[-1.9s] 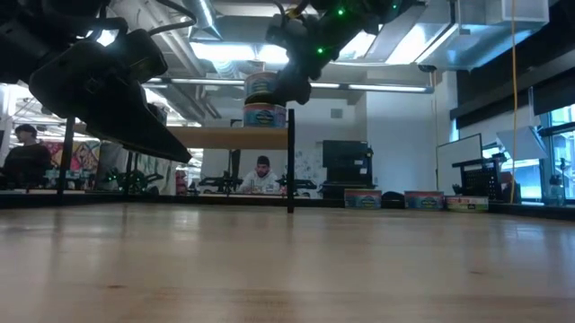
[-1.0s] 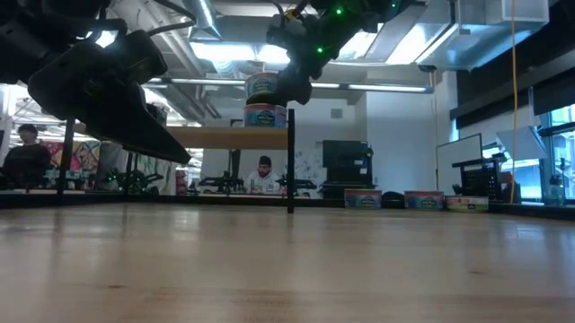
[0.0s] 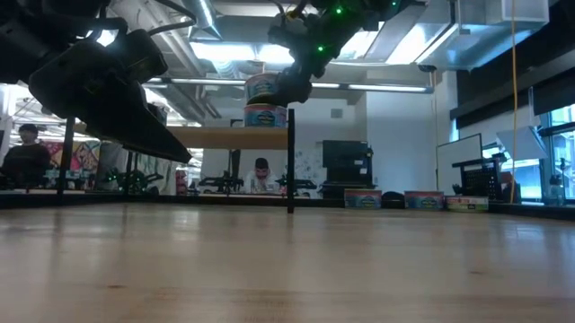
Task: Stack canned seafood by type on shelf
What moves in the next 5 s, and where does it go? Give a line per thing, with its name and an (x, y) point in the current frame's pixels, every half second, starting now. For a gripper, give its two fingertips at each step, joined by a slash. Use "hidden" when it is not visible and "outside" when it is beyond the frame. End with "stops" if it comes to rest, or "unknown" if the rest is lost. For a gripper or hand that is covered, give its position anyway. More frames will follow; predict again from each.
robot's right gripper: (276, 102)/(288, 80) (271, 92)/(284, 76) (271, 98)/(285, 86) (271, 97)/(287, 88) (273, 96)/(289, 88) (281, 82)/(295, 77) (329, 64)/(338, 62) (353, 125)/(370, 117) (355, 157)/(376, 155) (363, 182)/(377, 182) (370, 189)/(379, 188)

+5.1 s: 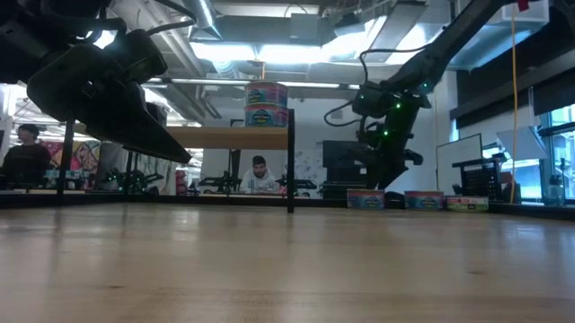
blue and pink salmon can: (366, 199) (357, 200) (346, 201) (321, 205) (273, 205) (281, 205) (283, 205) (281, 202) (278, 198) (276, 193) (274, 187)
robot's left gripper: (189, 159)/(183, 154) (189, 159)/(183, 154) (189, 159)/(183, 154) (191, 155)/(186, 150) (225, 151)/(222, 147) (257, 136)/(257, 130) (261, 181)/(262, 180) (250, 192)/(251, 191) (248, 192)/(249, 190) (248, 192)/(249, 189) (247, 171)/(248, 166)
robot's right gripper: (369, 189)/(378, 189) (365, 195)/(373, 194) (362, 200)/(368, 199) (341, 189)/(344, 190) (300, 190)/(304, 191) (314, 146)/(315, 150) (311, 143)/(311, 149) (328, 166)/(301, 153) (318, 215)/(294, 170) (301, 225)/(278, 176) (293, 215)/(281, 184)

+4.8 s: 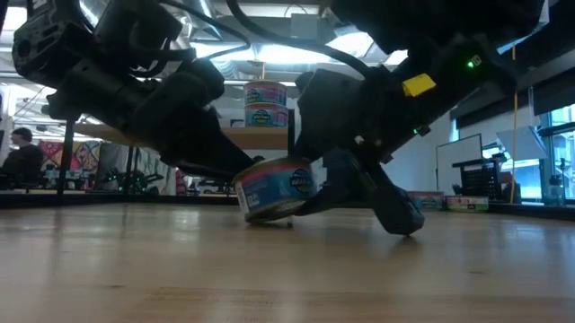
blue and pink salmon can: (275, 190) (273, 181) (263, 175) (253, 167) (242, 158) (218, 108) (205, 81) (206, 92) (211, 108) (215, 108) (218, 107)
robot's left gripper: (249, 189)/(251, 186) (227, 107)/(219, 95) (226, 112)/(211, 102) (243, 143)/(222, 150) (246, 148)/(235, 156) (221, 103)/(213, 108) (204, 45)/(205, 55) (209, 88)/(211, 99) (211, 107)/(212, 118) (216, 109)/(218, 122) (217, 108)/(218, 118)
robot's right gripper: (297, 220)/(283, 189) (291, 201)/(284, 175) (277, 188)/(276, 169) (265, 177)/(266, 161) (253, 166)/(257, 155) (276, 147)/(277, 136) (286, 165)/(278, 153) (287, 173)/(279, 159) stops

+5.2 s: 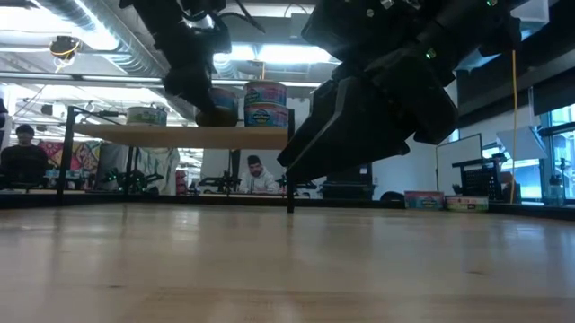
blue and pink salmon can: (217, 108) (215, 110) (216, 116) (220, 119) (224, 122) stops
robot's left gripper: (215, 108)/(215, 118) (216, 105)/(213, 117) (211, 99)/(208, 112) (215, 108)/(214, 119) (220, 115)/(221, 126) (211, 81)/(213, 87) (172, 92)/(157, 80) (145, 152)/(130, 146) (146, 161)/(132, 157) stops
robot's right gripper: (289, 177)/(281, 161) (288, 177)/(281, 161) (287, 176)/(281, 161) (286, 175)/(280, 161) (287, 176)/(281, 161) (286, 177)/(280, 161) (296, 169)/(293, 160) (369, 143)/(371, 133) (397, 160)/(402, 154) (413, 165)/(419, 161) (415, 181)/(422, 176)

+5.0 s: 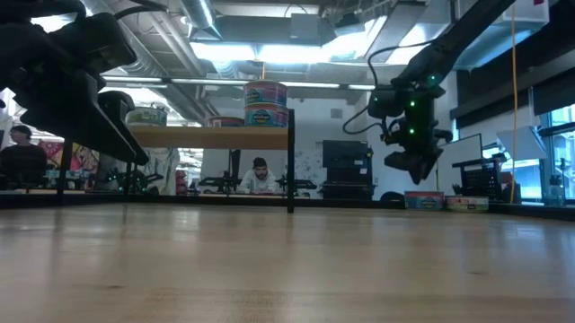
blue and pink salmon can: (424, 200) (424, 200) (423, 200) (396, 201) (368, 202) (316, 204) (291, 206) (290, 205) (289, 203) (289, 200) (288, 196)
robot's left gripper: (146, 161)/(133, 157) (148, 160)/(135, 157) (147, 160)/(135, 157) (147, 160)/(135, 157) (148, 159)/(136, 156) (160, 143)/(147, 136) (210, 89)/(201, 76) (263, 157)/(261, 156) (273, 184)/(275, 188) (263, 198)/(264, 200) (260, 198)/(261, 196)
robot's right gripper: (415, 181)/(422, 176) (415, 190)/(422, 186) (413, 195)/(419, 190) (393, 197)/(398, 192) (367, 199)/(370, 195) (314, 204)/(316, 201) (313, 151)/(312, 151) (346, 147)/(338, 146) (339, 139)/(332, 140) (336, 192)/(311, 167) (324, 207)/(298, 167)

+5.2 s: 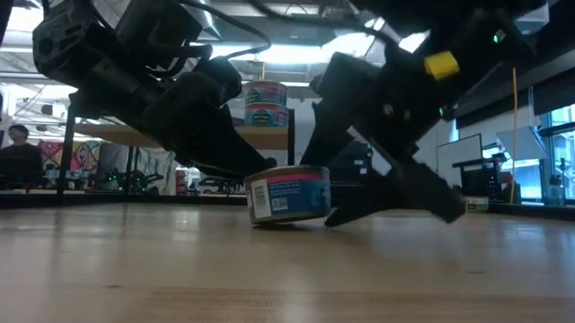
blue and pink salmon can: (287, 195) (287, 193) (279, 184) (273, 173) (252, 154) (232, 133) (213, 111) (211, 89) (214, 67) (220, 86) (225, 101)
robot's left gripper: (260, 198)/(261, 196) (260, 198)/(261, 195) (253, 168)/(251, 162) (231, 129)/(216, 135) (229, 139)/(206, 146) (234, 132)/(211, 138) (221, 117)/(206, 120) (207, 41)/(206, 48) (211, 61)/(213, 72) (227, 83)/(227, 93) (223, 98)/(223, 108)
robot's right gripper: (326, 222)/(299, 177) (307, 223)/(287, 180) (300, 209)/(290, 178) (292, 200)/(286, 172) (266, 169)/(267, 148) (240, 148)/(247, 137) (253, 133)/(258, 119) (280, 145)/(272, 127) (287, 172)/(279, 151) (290, 178)/(283, 156) (291, 180)/(284, 158)

